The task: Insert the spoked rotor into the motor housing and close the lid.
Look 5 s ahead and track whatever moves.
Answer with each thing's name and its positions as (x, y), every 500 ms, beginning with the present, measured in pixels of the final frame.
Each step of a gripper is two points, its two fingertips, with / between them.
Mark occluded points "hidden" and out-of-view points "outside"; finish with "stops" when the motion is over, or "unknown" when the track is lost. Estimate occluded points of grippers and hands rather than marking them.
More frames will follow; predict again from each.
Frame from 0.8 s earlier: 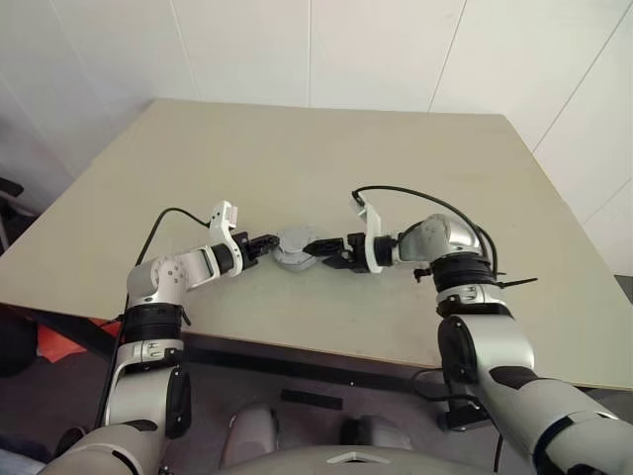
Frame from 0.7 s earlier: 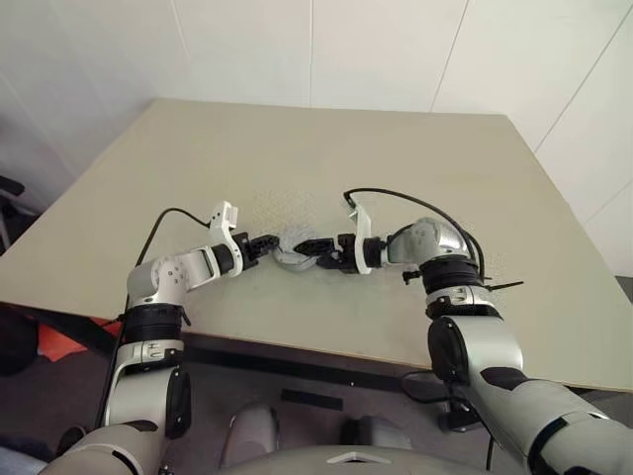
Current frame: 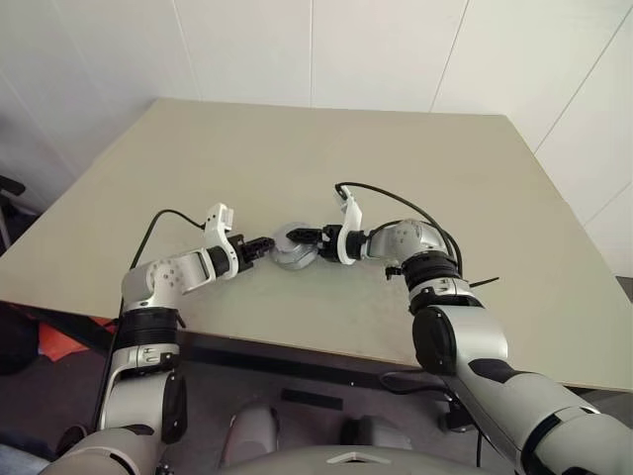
round gray motor housing with lid: (294, 246) (294, 245) (296, 231) (288, 189) (275, 188) (266, 189) (267, 191) (267, 192) (239, 196) (191, 208) (187, 219)
left gripper: (274, 241)/(270, 246) (273, 241)/(269, 246) (226, 202)/(224, 208) (224, 201)/(222, 208) (241, 176)/(250, 204) (256, 172)/(264, 202) (264, 172)/(263, 199) (265, 175)/(263, 200) (236, 181)/(237, 205) (187, 194)/(192, 216) (171, 194)/(175, 219)
right gripper: (286, 235)/(305, 249) (289, 235)/(306, 248) (294, 215)/(306, 234) (292, 174)/(300, 197) (279, 171)/(289, 195) (268, 170)/(280, 196) (267, 173)/(280, 198) (268, 170)/(281, 197) (280, 162)/(294, 192) (289, 164)/(305, 190) (287, 166)/(306, 191)

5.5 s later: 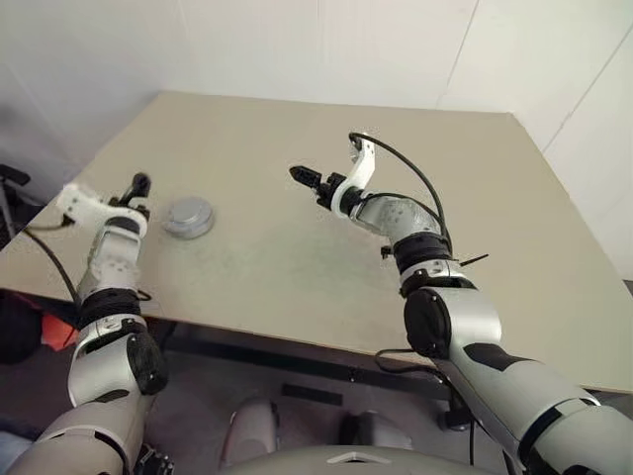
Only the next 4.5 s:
left gripper: (143, 175)/(145, 206) (237, 185)/(222, 197) (309, 231)/(283, 209) (302, 227)/(276, 206) (298, 225)/(272, 205) (295, 223)/(268, 204) (294, 219)/(267, 201) (293, 215)/(265, 198) (290, 209)/(261, 192) (289, 207)/(260, 190)
right gripper: (289, 169)/(311, 191) (318, 193)/(336, 190) (343, 226)/(361, 197) (348, 223)/(367, 196) (354, 218)/(374, 191) stops

